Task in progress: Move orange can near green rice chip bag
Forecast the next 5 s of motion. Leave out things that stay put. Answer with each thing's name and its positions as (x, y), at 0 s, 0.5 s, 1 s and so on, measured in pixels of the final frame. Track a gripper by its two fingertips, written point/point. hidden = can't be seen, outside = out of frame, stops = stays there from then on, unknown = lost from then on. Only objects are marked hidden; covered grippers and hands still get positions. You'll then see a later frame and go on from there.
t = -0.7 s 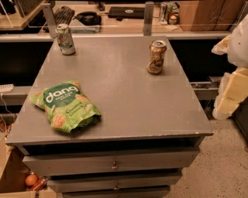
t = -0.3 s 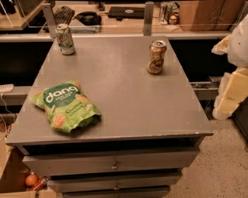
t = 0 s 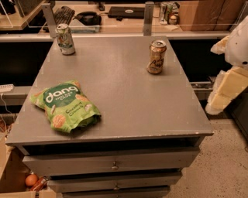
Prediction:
orange can: (157, 57) (157, 57) (157, 57) (157, 57) (156, 55) (154, 52) (151, 49) (148, 48) (142, 53) (134, 60) (125, 69)
robot gripper: (211, 111)/(212, 50) (189, 88)/(202, 40) (171, 72)/(190, 35) (156, 63)/(179, 34) (149, 59)/(163, 41) (147, 55)/(155, 42) (145, 53)/(151, 40) (142, 53)/(148, 39) (137, 59)/(142, 44) (129, 67)/(133, 50) (121, 76)/(124, 59)

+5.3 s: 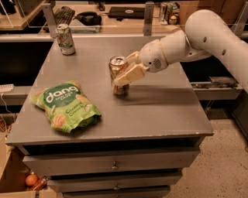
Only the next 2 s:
orange can: (119, 75) (110, 83) (105, 86) (102, 88) (100, 89)
robot gripper: (116, 82)/(118, 65) (107, 90)/(109, 71) (106, 96)/(107, 70) (109, 100)/(109, 66) (113, 104)/(111, 61)

